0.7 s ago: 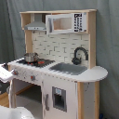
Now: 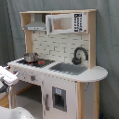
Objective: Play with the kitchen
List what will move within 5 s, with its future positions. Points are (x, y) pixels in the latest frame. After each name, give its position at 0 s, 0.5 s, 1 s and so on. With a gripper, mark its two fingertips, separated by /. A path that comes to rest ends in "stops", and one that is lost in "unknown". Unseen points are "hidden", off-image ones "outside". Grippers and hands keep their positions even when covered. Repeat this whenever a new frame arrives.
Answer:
robot gripper: (9, 67)/(18, 73) (12, 68)/(22, 74) (17, 69)/(26, 75) (22, 70)/(31, 76) (24, 72)/(33, 77) (26, 75)/(35, 79) (26, 76)/(35, 79) (27, 75)/(36, 78) (28, 75)/(37, 78) (29, 76)/(36, 78) (31, 77)/(34, 78)

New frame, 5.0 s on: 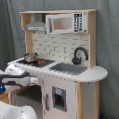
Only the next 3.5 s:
robot gripper: (31, 77)/(34, 78) (31, 77)/(34, 79) (31, 76)/(34, 79) (32, 76)/(34, 79) (32, 76)/(34, 80) (32, 76)/(34, 80) (32, 75)/(33, 81) (31, 74)/(33, 81)

